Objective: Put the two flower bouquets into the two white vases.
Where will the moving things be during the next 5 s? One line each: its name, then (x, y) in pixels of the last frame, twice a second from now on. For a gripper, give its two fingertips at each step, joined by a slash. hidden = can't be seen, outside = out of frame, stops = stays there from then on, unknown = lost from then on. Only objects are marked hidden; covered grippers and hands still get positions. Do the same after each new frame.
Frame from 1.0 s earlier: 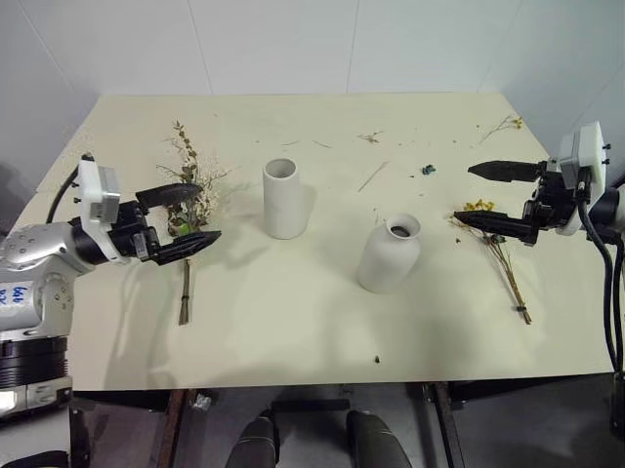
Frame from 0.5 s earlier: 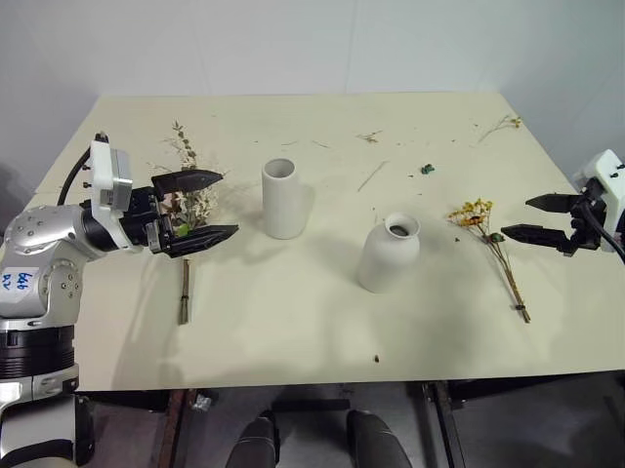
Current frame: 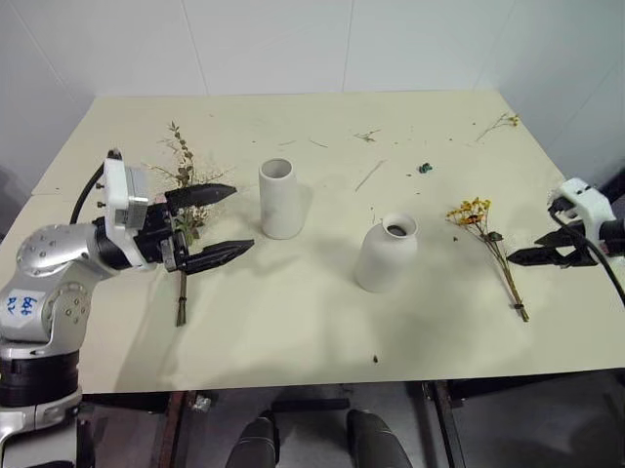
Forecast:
yellow flower bouquet: (491, 246) (491, 246) (491, 230) (495, 87) (462, 83) (420, 147) (402, 190) stops
pink and white flower bouquet: (191, 213) (191, 213) (191, 213) (191, 213) (191, 213) (191, 213) (191, 213) (191, 213) (195, 212) (210, 134) (227, 40)
left gripper: (237, 189)/(255, 242) (234, 183)/(255, 240) (247, 175)/(263, 234) (267, 180)/(281, 230) (273, 178)/(287, 227) (259, 173)/(276, 220) (187, 191)/(218, 218) (193, 272)/(206, 272) (196, 267)/(203, 264) (220, 184)/(226, 181) (252, 82)/(259, 80)
right gripper: (533, 242)/(507, 257) (503, 261)/(490, 266) (502, 245)/(497, 247) (478, 116)/(472, 120) (440, 120)/(433, 126) (416, 166)/(408, 176) (454, 163)/(433, 196) (493, 165)/(477, 203) (481, 179)/(466, 222) (484, 181)/(467, 223) (489, 181)/(468, 222)

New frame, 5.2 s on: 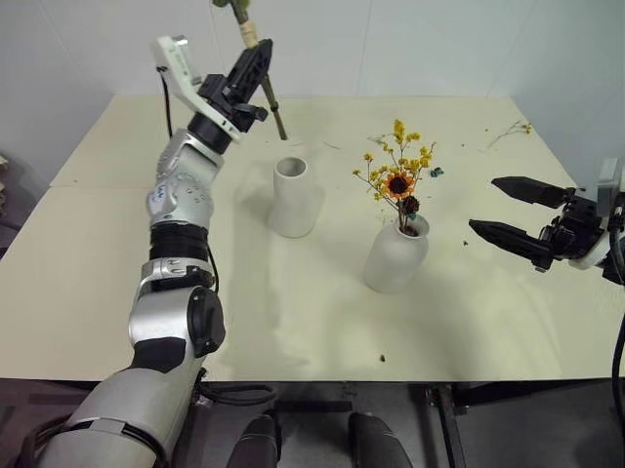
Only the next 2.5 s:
pink and white flower bouquet: (234, 2) (275, 28) (277, 54) (258, 77) (262, 102) (267, 119)
left gripper: (266, 41)/(272, 40) (296, 86)/(303, 87) (292, 96)/(311, 107) (272, 92)/(307, 113) (261, 105)/(294, 128) (228, 169)/(236, 212)
right gripper: (491, 181)/(469, 222) (503, 187)/(476, 226) (508, 186)/(478, 225) (507, 184)/(476, 222) (505, 185)/(475, 222) (516, 190)/(484, 227)

